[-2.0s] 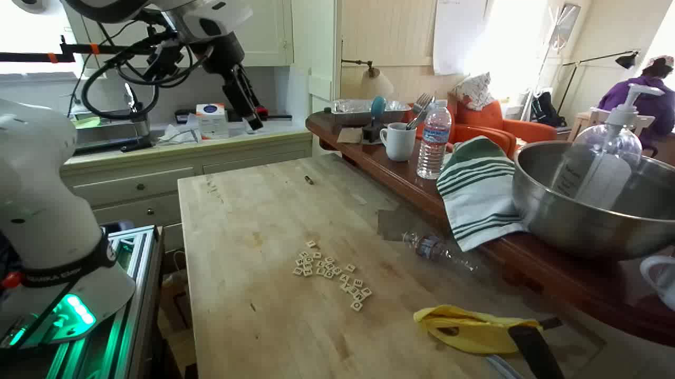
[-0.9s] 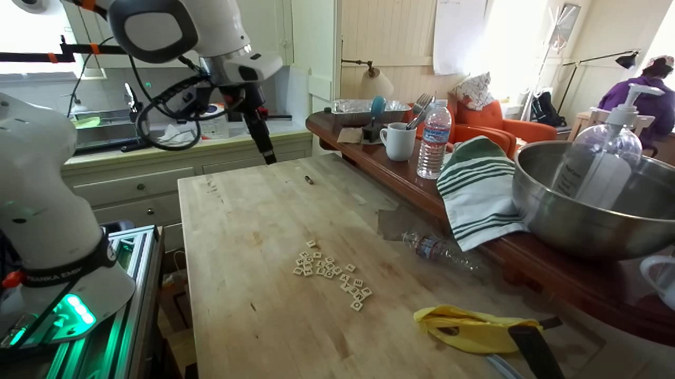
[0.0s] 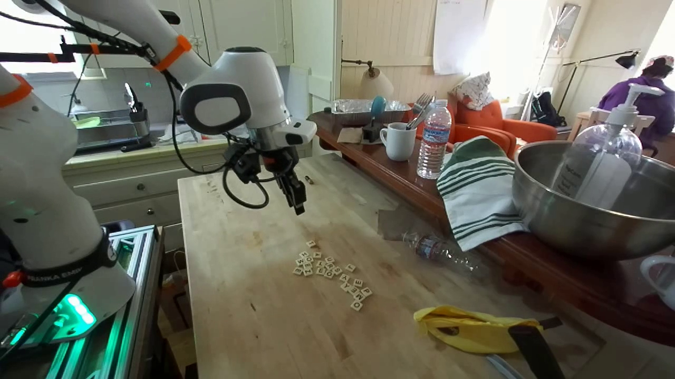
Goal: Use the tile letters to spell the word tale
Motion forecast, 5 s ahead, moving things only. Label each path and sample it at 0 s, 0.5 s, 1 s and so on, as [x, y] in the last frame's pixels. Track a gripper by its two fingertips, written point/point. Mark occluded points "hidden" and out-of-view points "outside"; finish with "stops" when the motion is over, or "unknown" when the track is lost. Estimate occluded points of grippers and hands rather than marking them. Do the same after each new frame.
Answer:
cream letter tile: [311, 243] [311, 243] [311, 243] hidden hidden hidden hidden hidden [316, 231] stops
gripper: [301, 213]/[293, 205] [299, 230]/[299, 230] [302, 241]/[302, 241] [309, 245]/[309, 244] [316, 240]/[316, 240] [318, 236]/[318, 236] [316, 231]/[315, 231] [320, 218]/[320, 218] [315, 231]/[314, 230] [309, 245]/[309, 245] [313, 249]/[313, 248]

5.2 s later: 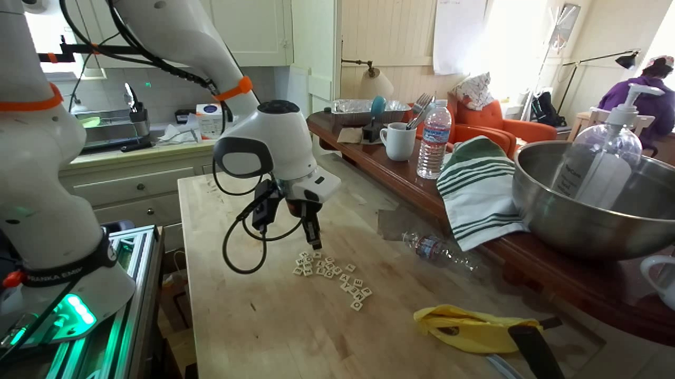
cream letter tile: [316, 256] [317, 253] [318, 250] [317, 245] [315, 240] [315, 240] [315, 240] [315, 239] [317, 237] stops
gripper: [317, 247]/[317, 247] [320, 251]/[319, 251] [319, 247]/[319, 247] [315, 237]/[315, 237] [318, 233]/[318, 233] [318, 235]/[318, 235] [316, 240]/[316, 240] [316, 239]/[316, 238] stops

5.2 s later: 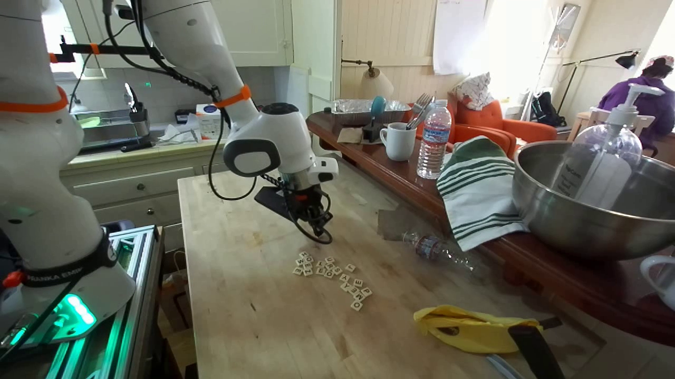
gripper: [319, 234]/[319, 233] [320, 233]/[320, 233] [320, 232]/[320, 232] [322, 232]/[321, 232] [327, 224]/[326, 223] [326, 236]/[326, 236] [320, 251]/[320, 251] [322, 258]/[322, 258] stops

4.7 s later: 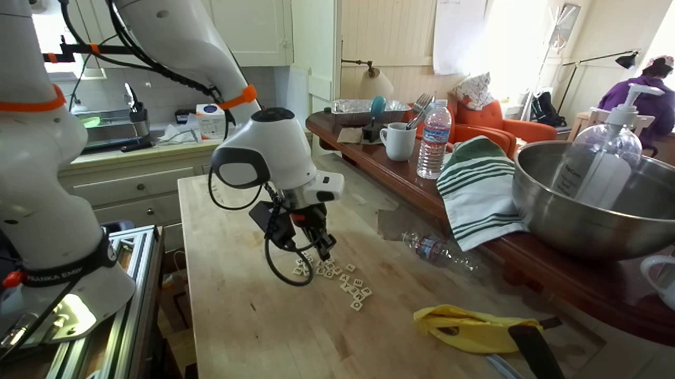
cream letter tile: [321, 264] [321, 264] [321, 264] [321, 259] [322, 252] [322, 245] [321, 242] [320, 240] stops
gripper: [325, 258]/[325, 257] [326, 261]/[326, 261] [325, 259]/[325, 259] [324, 254]/[324, 254] [326, 248]/[326, 248] [328, 241]/[328, 241] [327, 239]/[327, 239] [326, 237]/[326, 237] [326, 235]/[326, 235] [327, 233]/[327, 233] [331, 228]/[331, 228]

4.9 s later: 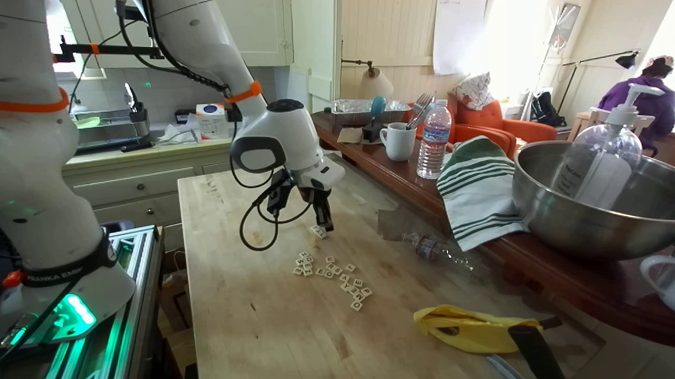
gripper: [330, 229]/[330, 229] [327, 225]/[327, 225] [313, 241]/[313, 241] [311, 248]/[311, 248] [310, 256]/[310, 256] [307, 262]/[307, 262] [308, 262]/[307, 262] [310, 262]/[310, 262] [312, 263]/[312, 263] [322, 256]/[322, 256] [325, 255]/[325, 255]

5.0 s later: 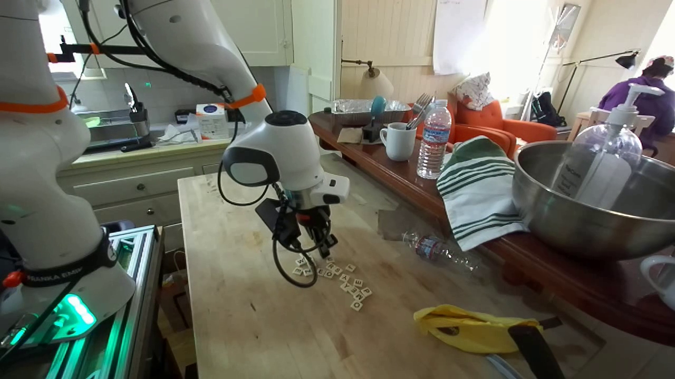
cream letter tile: [316, 261] [316, 261] [316, 262] [316, 262] [317, 262] [321, 261] [324, 256] [326, 251] [326, 246] stops
gripper: [325, 255]/[325, 255] [324, 262]/[324, 262] [320, 260]/[320, 260] [315, 262]/[315, 262] [317, 260]/[317, 260] [323, 258]/[323, 258] [327, 254]/[327, 253] [328, 248]/[327, 248] [328, 242]/[327, 242] stops

